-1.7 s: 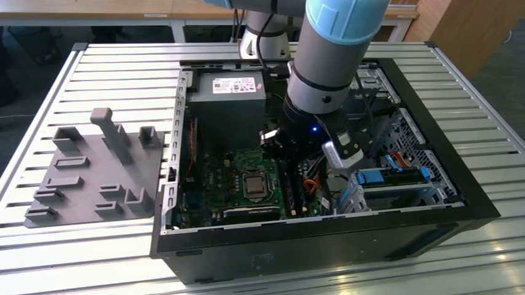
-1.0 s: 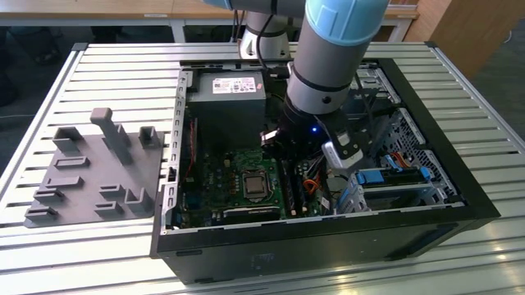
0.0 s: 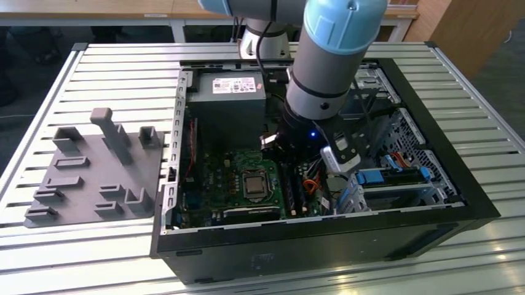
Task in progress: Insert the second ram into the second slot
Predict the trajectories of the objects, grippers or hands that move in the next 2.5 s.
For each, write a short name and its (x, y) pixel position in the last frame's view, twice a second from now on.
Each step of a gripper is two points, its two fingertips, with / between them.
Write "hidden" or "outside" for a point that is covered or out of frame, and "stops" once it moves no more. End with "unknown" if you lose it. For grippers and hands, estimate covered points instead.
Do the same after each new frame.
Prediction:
gripper: (290, 173)/(290, 173) (290, 175)/(290, 175) (290, 174)/(290, 174) (291, 169)/(291, 169) (292, 164)/(292, 165) (292, 162)/(292, 162)

